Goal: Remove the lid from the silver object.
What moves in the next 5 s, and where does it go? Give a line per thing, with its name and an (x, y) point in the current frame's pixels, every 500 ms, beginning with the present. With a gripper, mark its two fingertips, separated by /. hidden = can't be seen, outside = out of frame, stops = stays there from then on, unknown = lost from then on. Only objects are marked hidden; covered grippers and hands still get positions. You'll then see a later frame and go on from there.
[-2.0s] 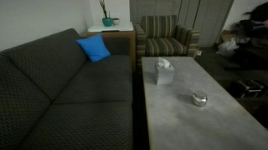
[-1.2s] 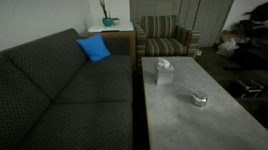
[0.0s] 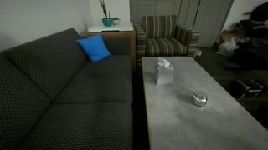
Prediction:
gripper: outside outside outside outside outside outside outside (220, 23)/(206, 18) (217, 32)/(203, 27) (210, 41)/(196, 39) (205, 57)/(191, 56)

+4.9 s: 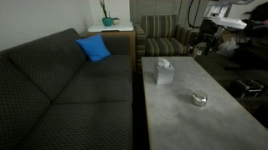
gripper: (204, 55)/(191, 54) (205, 61)/(192, 60) (202, 70)/(187, 69) (204, 85)/(188, 83) (211, 90)/(195, 88) (213, 89)/(196, 87) (213, 85)/(198, 86) (214, 86)/(200, 87) (213, 86)/(200, 87) (210, 87)/(196, 89) (212, 90)/(198, 92)

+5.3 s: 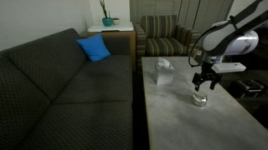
gripper: (211, 89)/(197, 91) (209, 89)/(196, 91) (211, 93)/(198, 95) (210, 92)/(198, 94) (206, 87)/(193, 89) (206, 88)/(193, 89) (206, 91)/(193, 92) (210, 94)/(196, 95) (211, 94)/(197, 94) (210, 92)/(197, 93) (208, 85)/(193, 86)

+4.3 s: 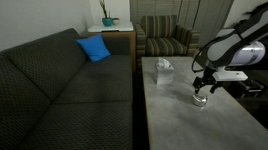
gripper: (210, 92)/(197, 93) (209, 89)/(195, 90) (210, 84)/(195, 85) (212, 86)/(197, 86) (214, 90)/(199, 90) (211, 101)/(195, 102) (212, 97)/(196, 98) (211, 95)/(195, 95) (210, 91)/(195, 91) (213, 97)/(198, 96) (213, 95)/(198, 96)

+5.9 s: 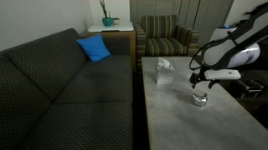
gripper: (208, 87)/(194, 88) (209, 91)/(194, 91) (208, 93)/(193, 92) (208, 94)/(193, 93) (206, 95)/(195, 94) (206, 95)/(195, 94) (207, 95)/(196, 94) (207, 96)/(196, 96) (207, 98)/(196, 97) (207, 98)/(196, 97) (204, 97)/(193, 97)

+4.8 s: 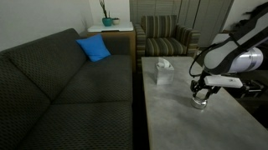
silver lid: (200, 97) (198, 98) (200, 99) (203, 99) (205, 100) (206, 97) (200, 102) (199, 114) (200, 115) (199, 116) (198, 118)
gripper: (206, 98)/(194, 97) (203, 98)/(192, 97) (205, 100)/(193, 99) (210, 101)/(198, 99) (210, 98)/(199, 98) (212, 96)/(200, 95) (203, 101)/(192, 101) (203, 112)/(192, 113) (203, 113)/(192, 114) (203, 113)/(192, 114) (200, 118)/(189, 120)

